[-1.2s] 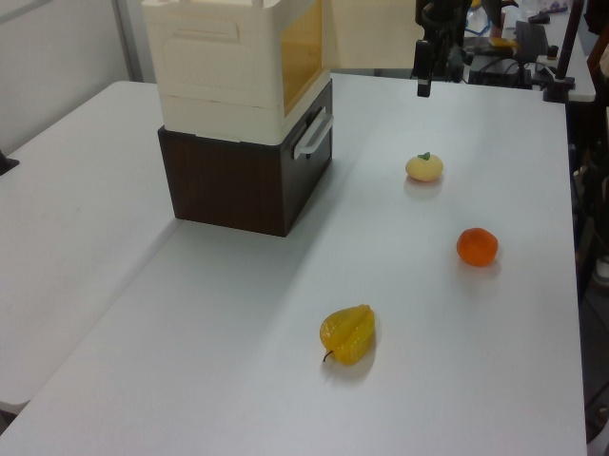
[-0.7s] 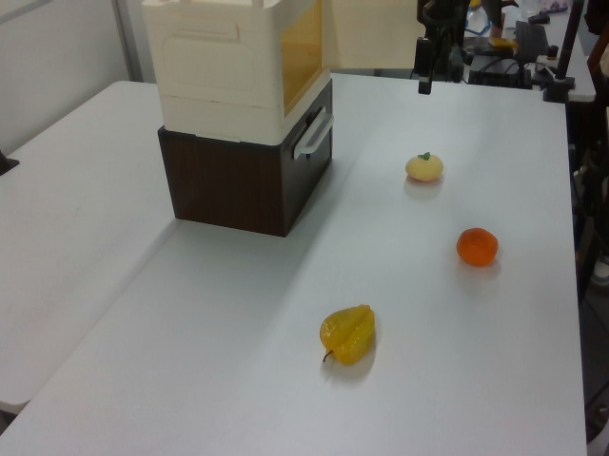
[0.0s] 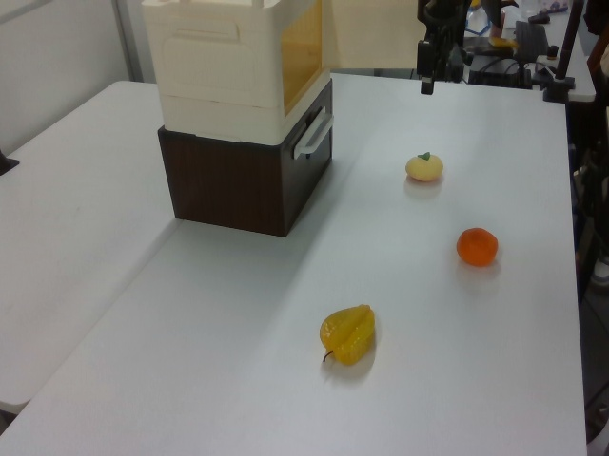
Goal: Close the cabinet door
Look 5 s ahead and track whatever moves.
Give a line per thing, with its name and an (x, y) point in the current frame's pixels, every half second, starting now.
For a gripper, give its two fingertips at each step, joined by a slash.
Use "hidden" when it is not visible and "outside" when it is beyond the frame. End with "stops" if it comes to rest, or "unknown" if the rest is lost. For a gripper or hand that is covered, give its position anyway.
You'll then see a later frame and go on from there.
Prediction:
cream cabinet door: (386, 30) (386, 30) (386, 30) (386, 30) (386, 30) (386, 30) (386, 33) (371, 44) (334, 55) (307, 58) (307, 58)
gripper: (439, 78)/(428, 93) (434, 88)/(433, 89) (430, 55)/(430, 55) outside outside outside outside (383, 15)/(383, 15) (338, 20)/(337, 20) (323, 27)/(323, 27) (334, 69)/(334, 69)

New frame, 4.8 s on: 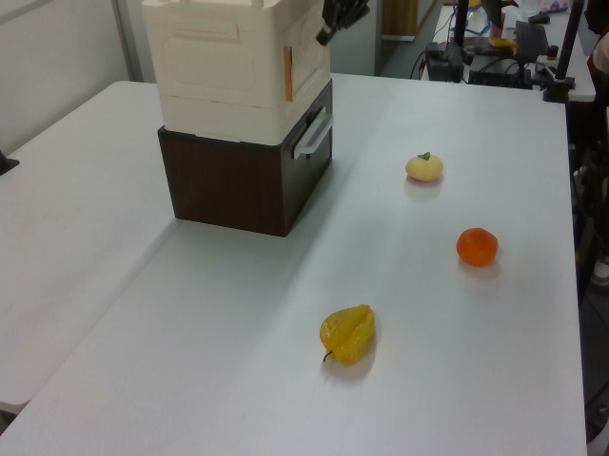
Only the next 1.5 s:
gripper: (321, 44)/(321, 44) (378, 84)/(378, 84) (426, 73)/(425, 74) (430, 67)/(424, 82)

